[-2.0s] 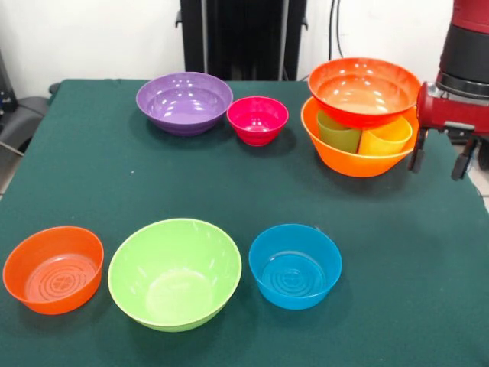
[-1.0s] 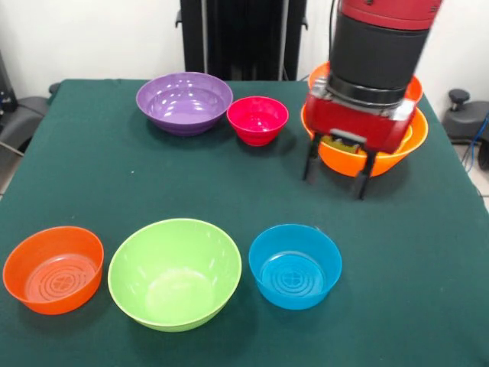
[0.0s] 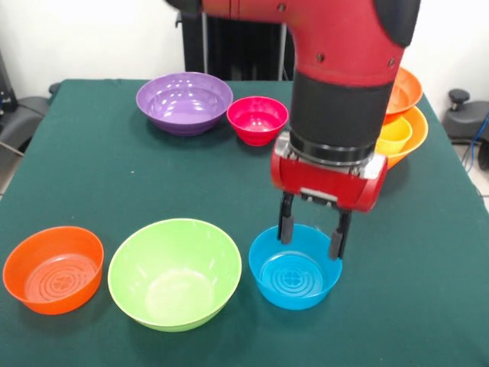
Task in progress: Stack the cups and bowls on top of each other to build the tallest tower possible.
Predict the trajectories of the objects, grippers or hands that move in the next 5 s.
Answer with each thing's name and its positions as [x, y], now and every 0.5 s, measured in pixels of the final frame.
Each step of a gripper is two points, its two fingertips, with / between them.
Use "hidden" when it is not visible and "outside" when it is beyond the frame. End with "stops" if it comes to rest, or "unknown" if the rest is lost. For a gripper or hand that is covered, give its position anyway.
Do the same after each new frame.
gripper: [330, 257]/[292, 245] [325, 275]/[291, 264] [319, 281]/[286, 271] [318, 296]/[285, 285] [296, 307]/[261, 296] [264, 318]/[228, 306] [247, 321]/[211, 310] [234, 298]/[199, 288] [231, 283]/[197, 273] [251, 270]/[217, 262] [278, 267]/[242, 260]

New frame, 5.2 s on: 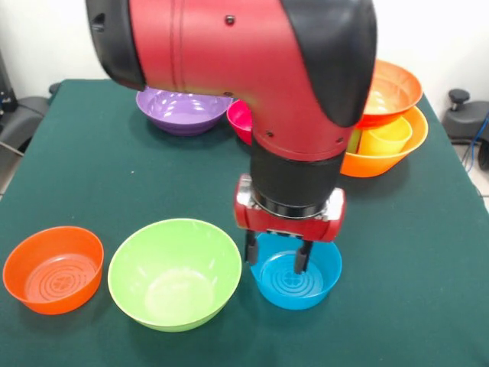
gripper: [289, 270]/[254, 263] [318, 284]/[282, 278] [345, 283]/[309, 279] [380, 283]/[345, 281] [405, 276]/[372, 274] [403, 274]/[373, 273] [386, 271]/[357, 269] [364, 267]/[335, 264] [352, 261]/[323, 257] [341, 257]/[313, 252] [346, 264]/[318, 260]

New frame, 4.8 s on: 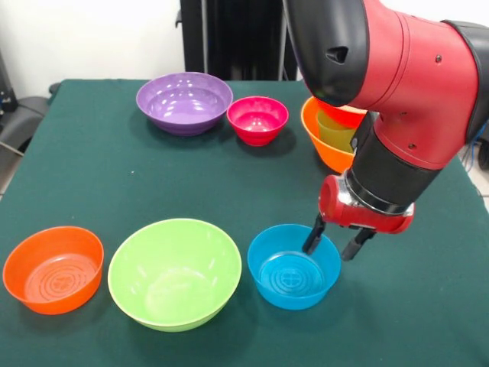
blue plastic bowl: [293, 266] [293, 266] [293, 266] [293, 266] [293, 248] [299, 201] [324, 131] [326, 63] [339, 47] [355, 51] [370, 60]
gripper: [341, 258]/[313, 253] [350, 270]/[322, 267] [350, 273]/[322, 270] [343, 274]/[319, 270] [326, 266]/[326, 266] [336, 221]/[336, 221] [374, 150]/[374, 150] [376, 85]/[376, 85] [384, 64]/[384, 64] [393, 67]/[393, 67] [411, 73]/[411, 73]

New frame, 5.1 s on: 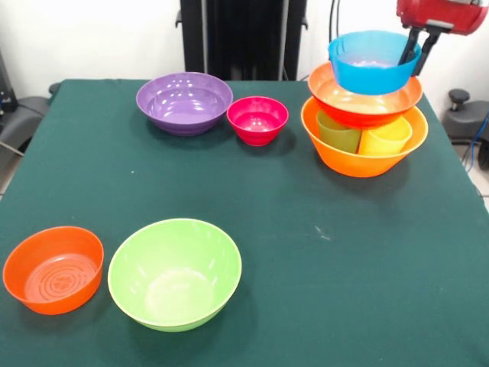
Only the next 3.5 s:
blue plastic bowl: [374, 62] [369, 69] [357, 80] [349, 84] [346, 85] [347, 85] [347, 92] [347, 92]
gripper: [411, 75]/[411, 75] [404, 81]/[404, 81] [389, 92]/[389, 92] [378, 97]/[378, 97] [375, 97]/[375, 97] [377, 97]/[377, 97] [389, 97]/[365, 92] [396, 85]/[370, 79]

